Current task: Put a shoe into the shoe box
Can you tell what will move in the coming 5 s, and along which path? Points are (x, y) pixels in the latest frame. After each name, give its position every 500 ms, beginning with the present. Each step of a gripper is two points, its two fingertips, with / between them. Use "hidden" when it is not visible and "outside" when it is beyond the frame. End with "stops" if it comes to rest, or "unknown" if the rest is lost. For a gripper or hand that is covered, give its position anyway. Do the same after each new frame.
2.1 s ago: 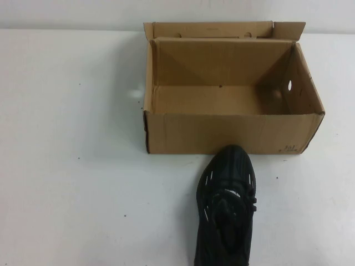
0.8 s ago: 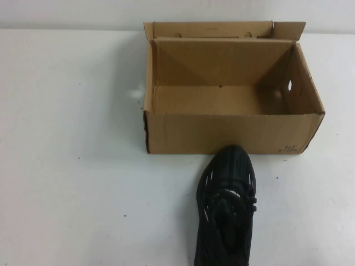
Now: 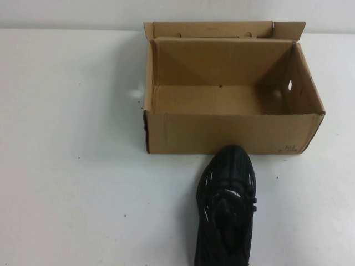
black sneaker: (226, 212) (226, 212) (226, 212) (226, 212) (226, 212) (227, 213) (222, 207) (192, 162) (176, 131) (171, 108) (190, 94)
robot's left gripper: outside outside outside outside outside outside outside (19, 164)/(52, 183) (51, 136)/(84, 175) (87, 97)/(115, 138) (158, 71)/(188, 104)
robot's right gripper: outside outside outside (353, 119)/(353, 119) (246, 200)/(250, 191) (232, 211)/(244, 193) (235, 192)/(236, 191) (212, 107)/(213, 106) (187, 88)/(188, 88) (188, 66)/(189, 65) (213, 55)/(214, 55)

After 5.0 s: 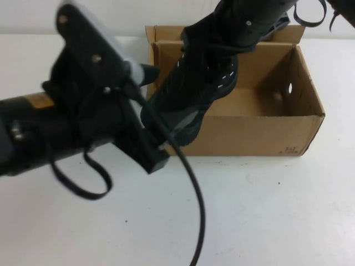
black sneaker: (190, 94) (187, 88) (189, 78) (192, 98) (182, 100) (156, 125) (148, 118) (147, 114) (154, 116) (161, 118) (161, 123)
robot's left gripper: (158, 71)/(188, 104) (164, 62)/(195, 87) (176, 59)/(181, 63) (195, 80)/(198, 84) (176, 57)/(180, 63) (134, 88)/(136, 92) (133, 74)/(134, 78) (130, 76)/(132, 80) (141, 82)/(142, 86) (148, 76)/(150, 80) (138, 77)/(139, 82)
robot's right gripper: (213, 55)/(214, 55) (206, 49)/(207, 49) (195, 34)/(195, 34) (183, 13)/outside outside (254, 155)/(263, 117) (216, 149)/(228, 106) (217, 113)/(223, 75) (214, 85)/(221, 60) (222, 91)/(231, 69) (222, 91)/(227, 60)

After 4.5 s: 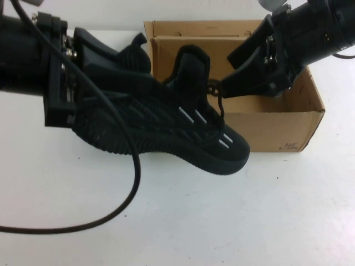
black sneaker: (161, 118) (161, 123) (162, 127) (161, 134) (156, 141) (182, 126) (213, 94) (237, 60) (237, 69) (225, 68) (224, 70)
robot's left gripper: (148, 76)/(150, 80) (138, 77)/(139, 82) (157, 90)/(158, 95) (157, 90)/(158, 96) (157, 95)/(158, 101) (153, 68)/(168, 101) (117, 59)/(127, 63) (115, 76)/(115, 76) (116, 80)/(116, 80) (118, 82)/(119, 82) (119, 86)/(120, 86)
robot's right gripper: (222, 91)/(231, 69) (222, 91)/(227, 60) (214, 112)/(214, 80) (204, 145)/(200, 97) (197, 138)/(196, 132) (207, 129)/(206, 126) (241, 52)/(242, 49) (247, 37)/(247, 34) (236, 62)/(236, 60) (229, 50)/(229, 48) (225, 63)/(226, 61)

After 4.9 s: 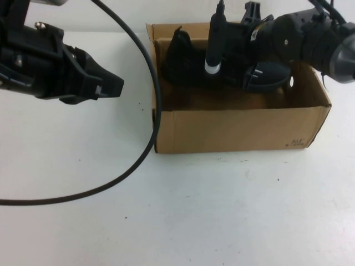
black sneaker: (224, 68) (222, 79) (220, 90) stops
robot's left gripper: (119, 85)/(119, 85) (120, 90)/(120, 90) (118, 98)/(118, 99) (40, 73)/(40, 73) outside (2, 146)/(2, 146) (2, 146)/(2, 146) outside outside outside outside
robot's right gripper: (226, 55)/(227, 54) (224, 73)/(225, 67) (226, 41)/(234, 18) outside outside outside stops

